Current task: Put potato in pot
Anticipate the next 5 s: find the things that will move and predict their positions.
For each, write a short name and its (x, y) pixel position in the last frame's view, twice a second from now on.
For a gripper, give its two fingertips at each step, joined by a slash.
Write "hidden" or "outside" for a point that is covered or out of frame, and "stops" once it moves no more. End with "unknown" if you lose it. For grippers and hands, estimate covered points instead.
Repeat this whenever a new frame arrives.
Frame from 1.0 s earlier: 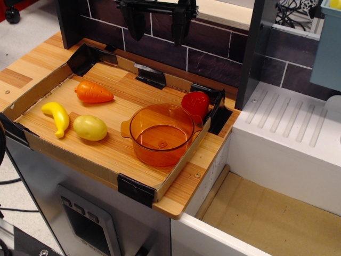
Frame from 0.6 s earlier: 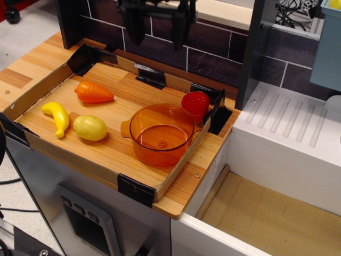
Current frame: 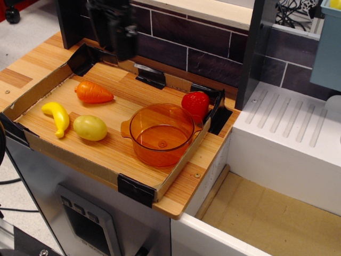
yellow-green toy potato: (90, 128) (90, 128) (90, 128) (90, 128) (90, 128) (90, 126) (89, 123) (105, 95) (140, 78) (157, 104) (161, 139)
black robot gripper: (105, 47)/(126, 59) (76, 50)/(78, 70) (76, 74)/(69, 98) (86, 93)/(80, 118) (90, 111)/(84, 138) (92, 114)/(88, 138) (94, 117)/(92, 136) (108, 89)/(110, 108) (141, 73)/(147, 91) (156, 91)/(165, 110) (152, 90)/(166, 111)

